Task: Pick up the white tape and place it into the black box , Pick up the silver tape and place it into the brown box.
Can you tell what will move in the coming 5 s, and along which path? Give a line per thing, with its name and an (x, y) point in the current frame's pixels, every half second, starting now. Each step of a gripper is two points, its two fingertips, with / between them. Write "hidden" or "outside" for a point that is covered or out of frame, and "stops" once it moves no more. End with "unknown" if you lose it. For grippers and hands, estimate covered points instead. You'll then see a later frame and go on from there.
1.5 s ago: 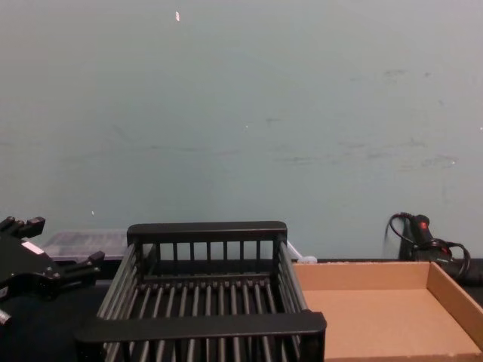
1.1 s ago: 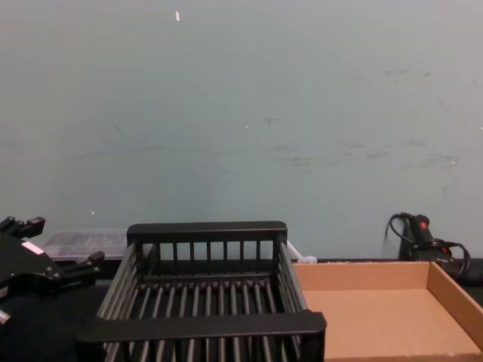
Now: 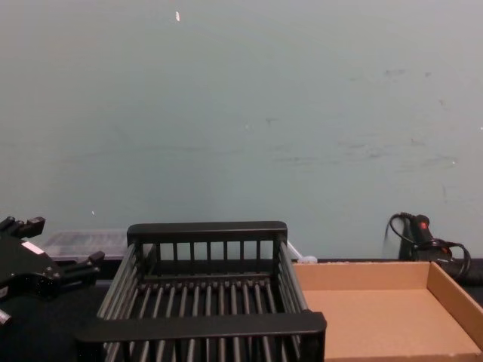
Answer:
silver tape roll: hidden hidden hidden hidden hidden (474, 323) (464, 316) (454, 309) (445, 310) (442, 335) (442, 335)
right gripper: outside outside outside outside outside (478, 302)/(481, 297) (467, 295)/(474, 289) (456, 288)/(467, 280) (444, 283)/(466, 273) (434, 287)/(480, 272) (429, 292)/(477, 271)

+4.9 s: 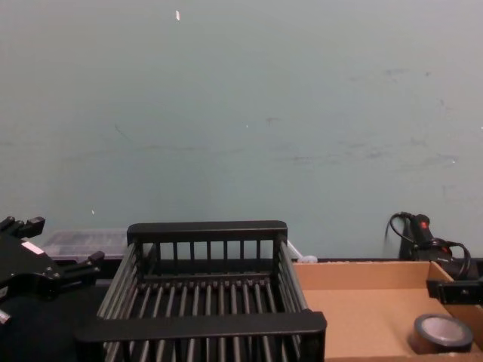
right gripper: (429, 289)/(478, 268) (428, 306)/(476, 279) (427, 323)/(475, 289) (399, 360)/(441, 320) (409, 360)/(439, 341) (417, 360)/(437, 357) outside outside outside outside outside

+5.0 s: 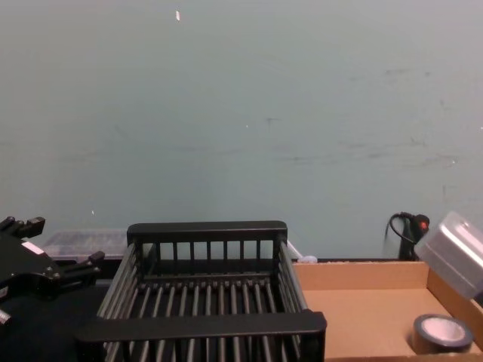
white tape roll: hidden hidden hidden hidden hidden hidden hidden (415, 360) (420, 339) (417, 313) (377, 288)
right gripper: outside outside outside outside outside outside outside (435, 347)/(442, 337) (436, 321)/(443, 312) (430, 289)/(436, 282) (389, 266)/(395, 259)

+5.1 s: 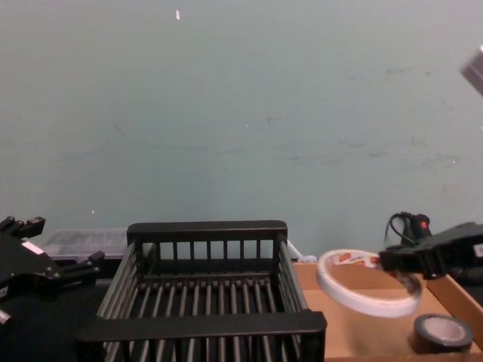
white tape roll: (369, 283) (326, 272) (290, 262) (267, 258) (260, 254) (260, 256) (259, 284) (259, 313) (259, 318) stops
right gripper: (380, 262)/(387, 255) (338, 250)/(345, 243) (303, 241)/(311, 235) (282, 237)/(289, 230) (275, 234)/(282, 227) (275, 235)/(283, 227) (266, 240)/(291, 224) (257, 245)/(299, 220) (301, 243)/(349, 212) (358, 240)/(409, 202) (410, 246)/(455, 206)

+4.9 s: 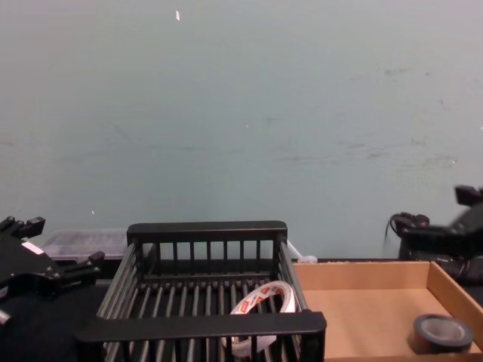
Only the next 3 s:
right gripper: (404, 238)/(457, 194) (434, 279)/(446, 255) (449, 296)/(444, 280) stops

